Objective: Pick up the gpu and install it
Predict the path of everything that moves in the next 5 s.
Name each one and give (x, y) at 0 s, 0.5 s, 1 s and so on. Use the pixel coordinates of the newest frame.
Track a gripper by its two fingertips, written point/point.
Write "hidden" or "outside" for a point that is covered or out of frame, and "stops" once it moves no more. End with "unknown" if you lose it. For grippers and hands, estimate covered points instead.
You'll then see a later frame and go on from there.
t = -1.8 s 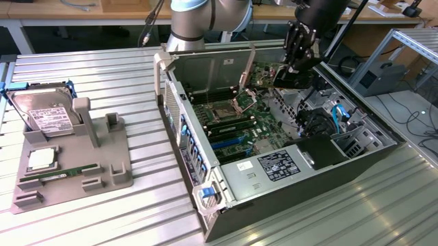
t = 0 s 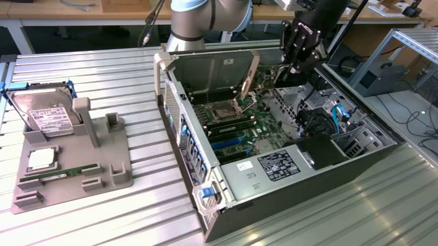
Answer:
graphics card with metal bracket: (276, 77) (275, 79) (274, 80) (273, 81) (271, 83) (270, 84) (269, 86) (268, 87) (267, 89) stops
gripper: (321, 73)/(324, 78) (320, 73)/(324, 78) (318, 75)/(322, 80) (316, 77)/(320, 82) (314, 79)/(318, 84) (313, 80)/(317, 85) (312, 82)/(316, 87) (311, 84)/(315, 89) (311, 85)/(314, 90) (309, 87)/(313, 92) (308, 88)/(312, 93)

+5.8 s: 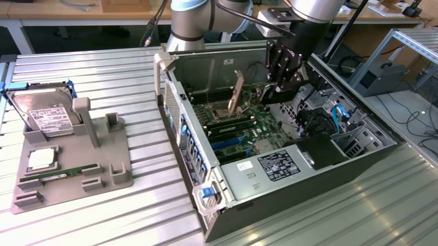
graphics card with metal bracket: (264, 93) (263, 94) (262, 95) (261, 96) (260, 97) (260, 98) (259, 98) (258, 99) stops
gripper: (306, 90)/(310, 95) (305, 91)/(309, 96) (304, 92)/(308, 97) (303, 93)/(307, 98) (302, 94)/(306, 99) (302, 95)/(305, 100) (301, 95)/(305, 101) (300, 97)/(303, 102) stops

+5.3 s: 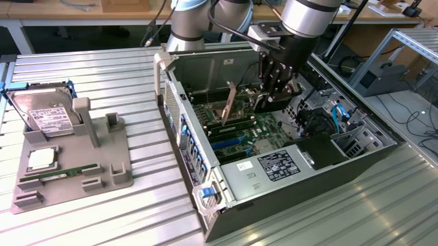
graphics card with metal bracket: (257, 102) (256, 102) (256, 103) (255, 103) (255, 104) (254, 105) (254, 105) (253, 106) stops
gripper: (299, 99)/(302, 104) (298, 99)/(302, 105) (298, 100)/(301, 105) (298, 101)/(301, 106) (297, 102)/(301, 107) (297, 102)/(300, 108) (296, 103)/(299, 108) (295, 103)/(298, 109) stops

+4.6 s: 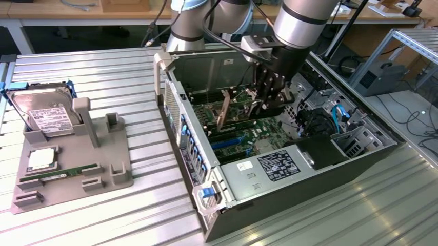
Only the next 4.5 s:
graphics card with metal bracket: (251, 108) (250, 108) (249, 109) (248, 111) (247, 112) (246, 112) (245, 113) (244, 114) stops
gripper: (293, 105)/(296, 110) (292, 106)/(295, 111) (291, 107)/(294, 112) (290, 108)/(293, 113) (289, 108)/(292, 114) (288, 109)/(291, 114) (287, 109)/(290, 115) (286, 110)/(289, 115) stops

